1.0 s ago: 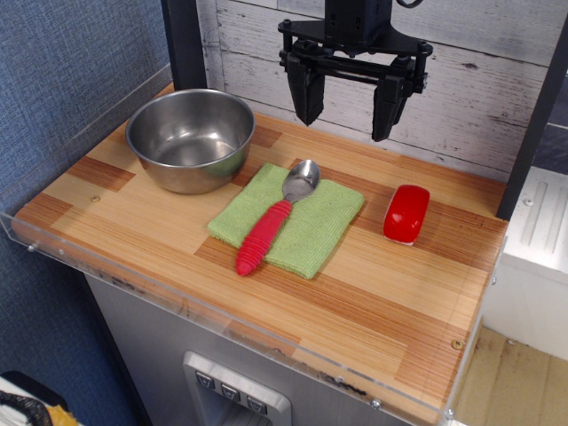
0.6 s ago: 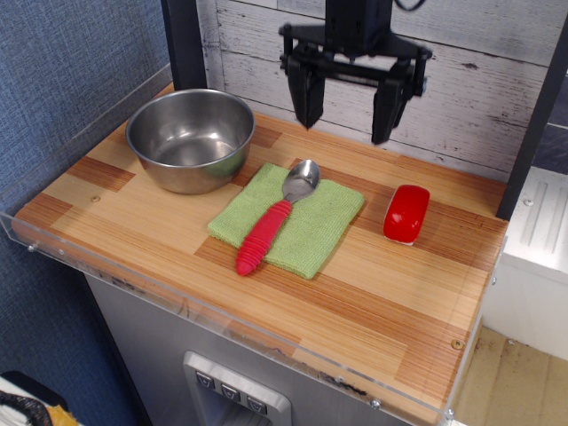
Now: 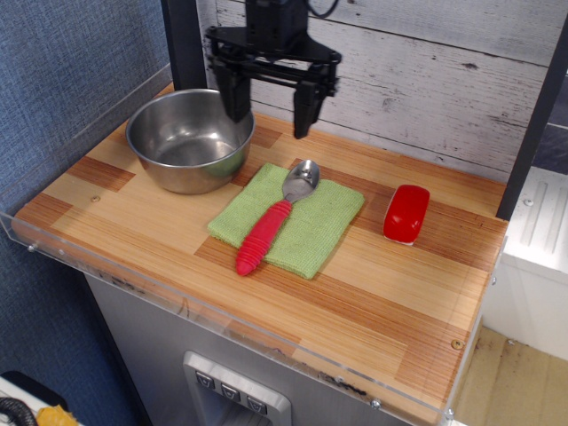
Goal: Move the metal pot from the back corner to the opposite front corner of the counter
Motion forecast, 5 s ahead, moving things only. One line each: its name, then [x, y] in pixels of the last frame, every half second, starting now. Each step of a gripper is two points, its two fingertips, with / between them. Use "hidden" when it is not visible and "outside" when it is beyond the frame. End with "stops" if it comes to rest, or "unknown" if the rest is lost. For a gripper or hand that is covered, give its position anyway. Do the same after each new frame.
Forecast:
metal pot: [191, 141] [191, 141] [191, 141] [189, 141] [180, 141] [176, 129] [242, 134] [327, 203] [354, 262] [363, 276] [367, 279]
black gripper: [237, 122]/[300, 138] [216, 136]/[274, 151] [215, 157]/[269, 172] [226, 160]/[249, 166] [225, 159]/[238, 163] [217, 120]/[230, 124] [288, 127]/[301, 131] [377, 212]/[394, 218] [406, 286]/[423, 294] [413, 310]/[431, 319] [416, 323]/[435, 332]

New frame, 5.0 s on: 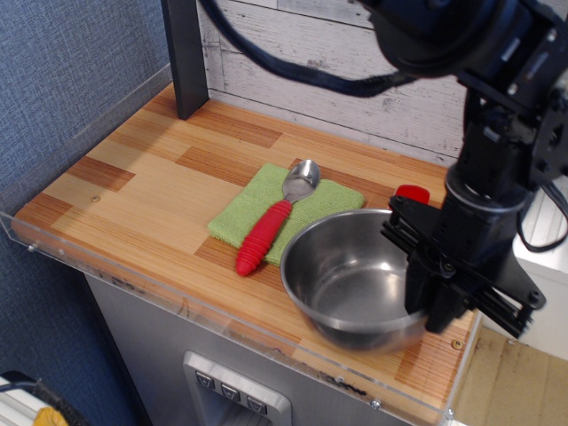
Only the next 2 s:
metal pot: [367, 279] [371, 284] [375, 288] stops
black gripper: [416, 323]/[435, 332] [346, 257]/[397, 273] [276, 192]/[359, 214] [264, 167]/[339, 187] [252, 143]/[319, 160]

